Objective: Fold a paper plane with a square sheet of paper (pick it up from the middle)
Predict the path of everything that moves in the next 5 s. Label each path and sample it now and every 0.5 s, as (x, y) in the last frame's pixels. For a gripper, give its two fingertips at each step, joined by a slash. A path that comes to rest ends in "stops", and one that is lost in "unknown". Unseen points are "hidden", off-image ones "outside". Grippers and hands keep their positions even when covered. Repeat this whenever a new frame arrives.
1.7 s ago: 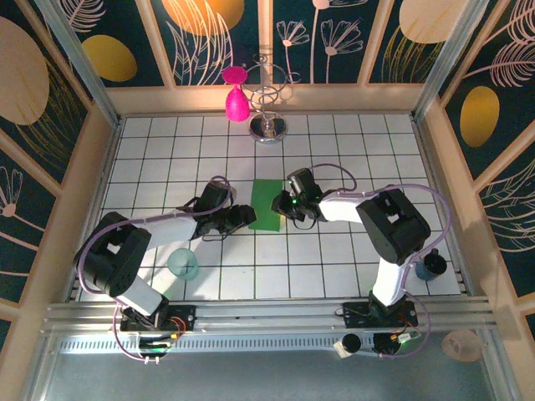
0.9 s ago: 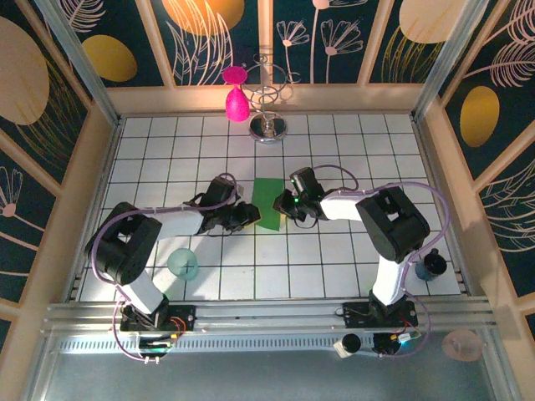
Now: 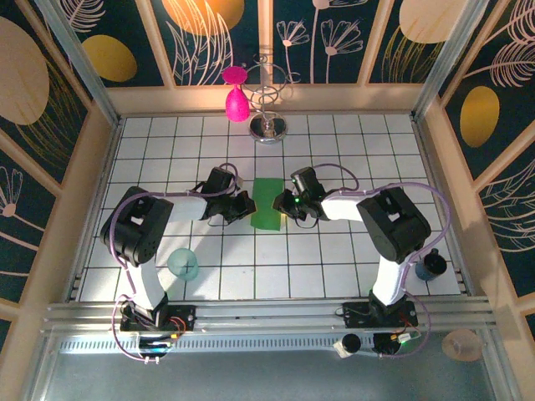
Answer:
green paper sheet: (267, 203) (267, 202) (267, 201) (268, 201) (266, 202) (261, 206) (257, 213) stops
robot's left gripper: (255, 210)/(255, 210) (255, 204)/(256, 204) (256, 204)/(256, 204) (256, 204)/(256, 204) (255, 205)/(256, 204) (238, 198)/(244, 193) (253, 193)/(258, 190) (258, 199)/(262, 198) stops
robot's right gripper: (275, 206)/(279, 208) (263, 204)/(277, 201) (251, 223)/(264, 212) (259, 218)/(267, 211) (260, 215)/(264, 212) (257, 220)/(257, 220) (254, 234)/(254, 233) (260, 228)/(260, 228) (266, 222)/(266, 222) stops

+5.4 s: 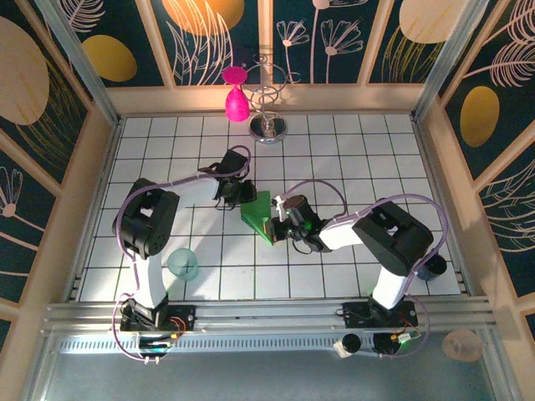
robot's left gripper: (249, 198)/(253, 197) (249, 200)/(252, 200) (250, 200)/(252, 199) (250, 200)/(253, 199) (243, 186)/(251, 184) (250, 215)/(255, 213) (252, 219)/(254, 218) (250, 222)/(251, 221) (250, 222)/(252, 221) stops
robot's right gripper: (265, 225)/(266, 225) (263, 223)/(263, 223) (264, 224)/(264, 224) (263, 225)/(263, 225) (263, 224)/(263, 224) (262, 224)/(262, 224) (262, 224)/(262, 224) (262, 224)/(262, 224) (264, 220)/(270, 220) (269, 212)/(273, 212) (257, 219)/(257, 219)

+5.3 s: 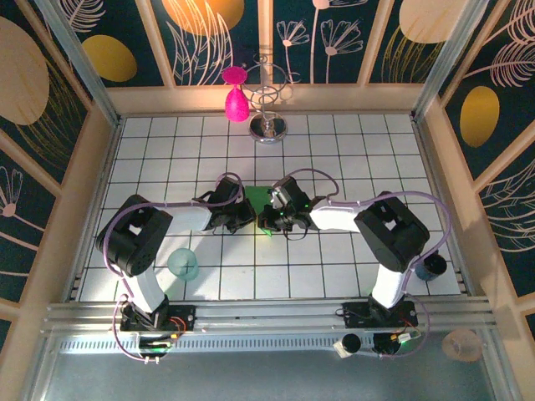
robot's left gripper: (253, 218)/(253, 218) (253, 218)/(253, 218) (253, 218)/(253, 218) (253, 218)/(253, 218) (252, 218)/(253, 218) (253, 218)/(253, 218) (253, 218)/(253, 218) (253, 207)/(253, 207) (259, 218)/(260, 218) (257, 220)/(257, 220) (248, 214)/(248, 214)
robot's right gripper: (258, 224)/(258, 224) (259, 227)/(259, 227) (260, 229)/(260, 229) (261, 229)/(261, 229) (268, 238)/(268, 238) (267, 233)/(267, 233) stops

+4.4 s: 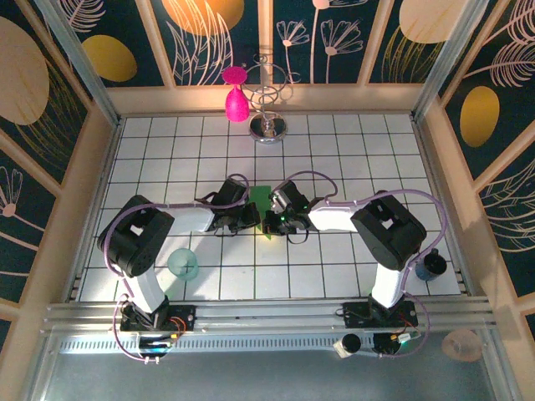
robot's left gripper: (257, 221)/(258, 221) (251, 217)/(252, 216) (241, 209)/(241, 209) (225, 199)/(228, 198) (227, 205)/(236, 198) (240, 216)/(248, 209) (243, 218)/(248, 214) (246, 216)/(249, 213) (243, 216)/(248, 211) (248, 214)/(252, 210) (249, 211)/(252, 207)
robot's right gripper: (264, 230)/(264, 230) (264, 230)/(265, 230) (264, 228)/(264, 228) (262, 226)/(266, 226) (256, 207)/(266, 210) (261, 213)/(269, 216) stops

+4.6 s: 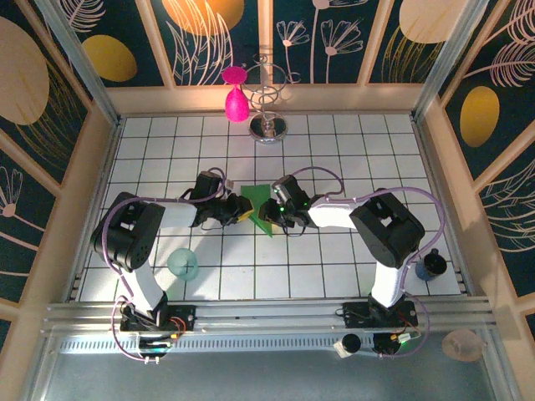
green paper sheet: (257, 206) (257, 206) (257, 206) (255, 202) (249, 201) (247, 202) stops
robot's left gripper: (249, 213)/(253, 209) (249, 209)/(252, 205) (251, 207)/(254, 204) (250, 205)/(251, 204) (245, 202)/(246, 201) (245, 203)/(245, 202) (245, 203)/(245, 202) (244, 202)/(245, 202) (244, 201)/(245, 200) (245, 201)/(245, 200) (241, 204)/(246, 200)
robot's right gripper: (261, 215)/(269, 217) (261, 214)/(269, 217) (261, 214)/(269, 217) (261, 204)/(273, 206) (246, 212)/(256, 209) (251, 216)/(260, 213) (253, 216)/(260, 213) (255, 215)/(262, 212) (257, 217)/(264, 213) (259, 216)/(265, 212) (260, 216)/(261, 216)

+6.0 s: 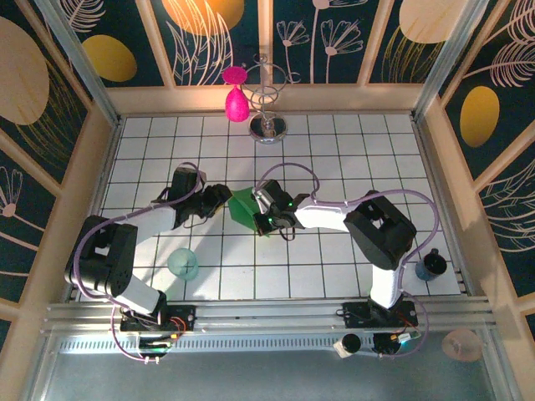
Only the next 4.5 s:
robot's left gripper: (223, 203)/(230, 195) (235, 211)/(240, 204) (240, 212)/(245, 206) (244, 214)/(251, 207) stops

